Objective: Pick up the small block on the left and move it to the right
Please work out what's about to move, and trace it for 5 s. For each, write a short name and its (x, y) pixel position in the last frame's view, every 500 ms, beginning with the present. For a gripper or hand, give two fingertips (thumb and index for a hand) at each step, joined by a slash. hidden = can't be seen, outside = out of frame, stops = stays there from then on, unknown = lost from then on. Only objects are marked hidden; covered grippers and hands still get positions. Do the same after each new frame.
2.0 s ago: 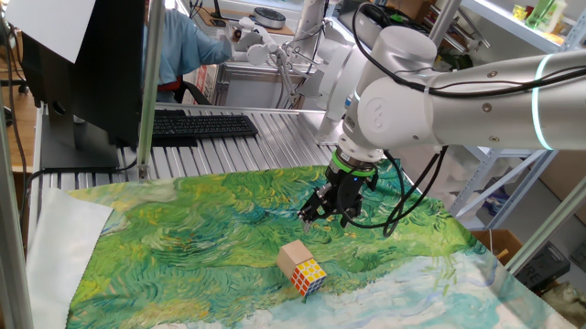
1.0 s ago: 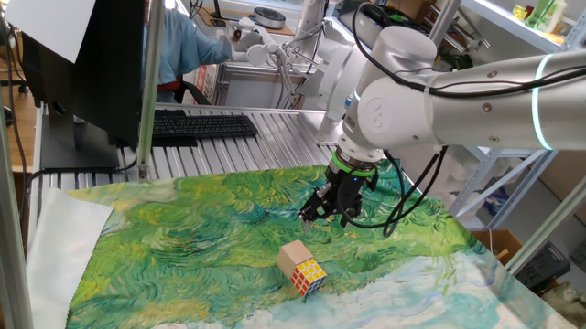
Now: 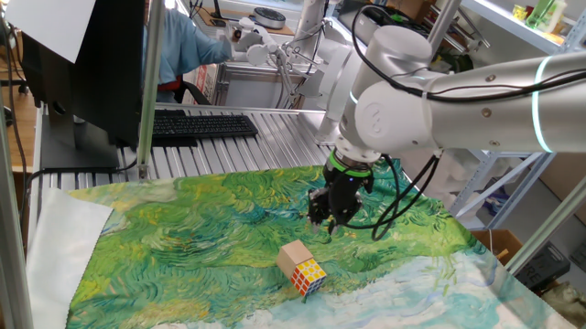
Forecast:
gripper: (309, 231)/(333, 232) (319, 233)/(322, 233) (321, 233)/(321, 233) (320, 233)/(320, 233) (320, 233)/(320, 233) (319, 233)/(319, 233) (314, 226)/(314, 226) (306, 220)/(306, 220) (298, 227)/(305, 224) (293, 231)/(305, 226) (291, 232)/(308, 225)

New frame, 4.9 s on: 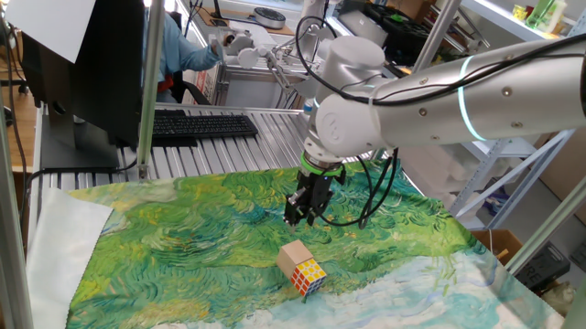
operator's gloved hand: (212, 39)/(222, 39) (212, 40)/(222, 39) (213, 45)/(223, 44) (213, 49)/(223, 48) (213, 52)/(223, 51) (213, 54)/(223, 53) (213, 54)/(223, 53) (213, 54)/(223, 53) (213, 53)/(223, 51) (213, 44)/(223, 42) (213, 40)/(222, 39)
gripper: (292, 232)/(307, 226) (287, 234)/(311, 224) (288, 242)/(312, 232) (283, 249)/(313, 236) (284, 255)/(309, 245) (285, 255)/(309, 245) (284, 255)/(309, 245) (284, 254)/(309, 244) (284, 254)/(309, 245) (282, 254)/(311, 243) (281, 254)/(313, 242)

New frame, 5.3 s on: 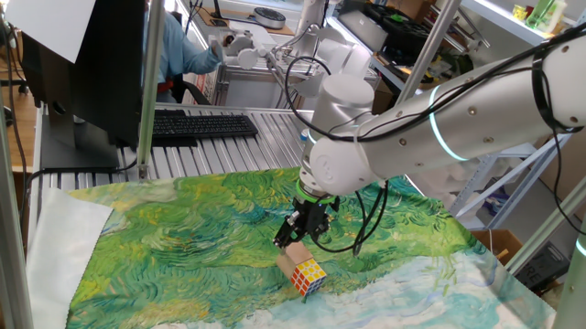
wooden block: (294, 260) (294, 260) (294, 260) (294, 260) (294, 259) (294, 258) (292, 257) (287, 254) (278, 255) (269, 262) (264, 267)
operator's gloved hand: (212, 40)/(222, 39) (212, 40)/(222, 39) (212, 43)/(221, 42) (212, 45)/(221, 44) (211, 46)/(221, 45) (211, 45)/(220, 44) (210, 42)/(219, 41) (207, 39)/(216, 37) (203, 38)/(212, 37) (199, 39)/(208, 38) (198, 41)/(206, 40)
gripper: (281, 254)/(312, 242) (281, 255)/(312, 243) (278, 262)/(308, 251) (281, 263)/(304, 254) (284, 262)/(301, 255) (283, 261)/(301, 254) (279, 258)/(298, 251) (273, 256)/(293, 250) (265, 257)/(285, 251) (255, 263)/(277, 258) (252, 267)/(274, 261)

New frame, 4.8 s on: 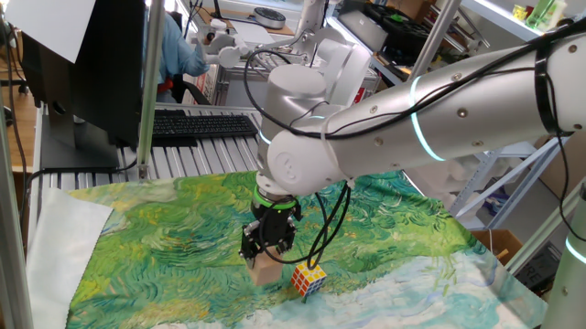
wooden block: (264, 266) (265, 268) (268, 272) (270, 275) stops
operator's gloved hand: (198, 41)/(206, 39) (198, 42)/(207, 40) (199, 45)/(208, 43) (199, 46)/(208, 44) (199, 47)/(208, 45) (199, 47)/(208, 45) (199, 47)/(208, 45) (198, 45)/(207, 43) (197, 41)/(206, 38) (198, 35)/(207, 32) (199, 29)/(209, 27)
gripper: (252, 267)/(274, 262) (253, 268)/(275, 263) (256, 273)/(278, 267) (257, 276)/(279, 270) (257, 276)/(278, 270) (257, 276)/(279, 271) (253, 276)/(282, 269) (248, 274)/(283, 266) (246, 269)/(285, 260) (250, 261)/(291, 252) (261, 251)/(301, 242)

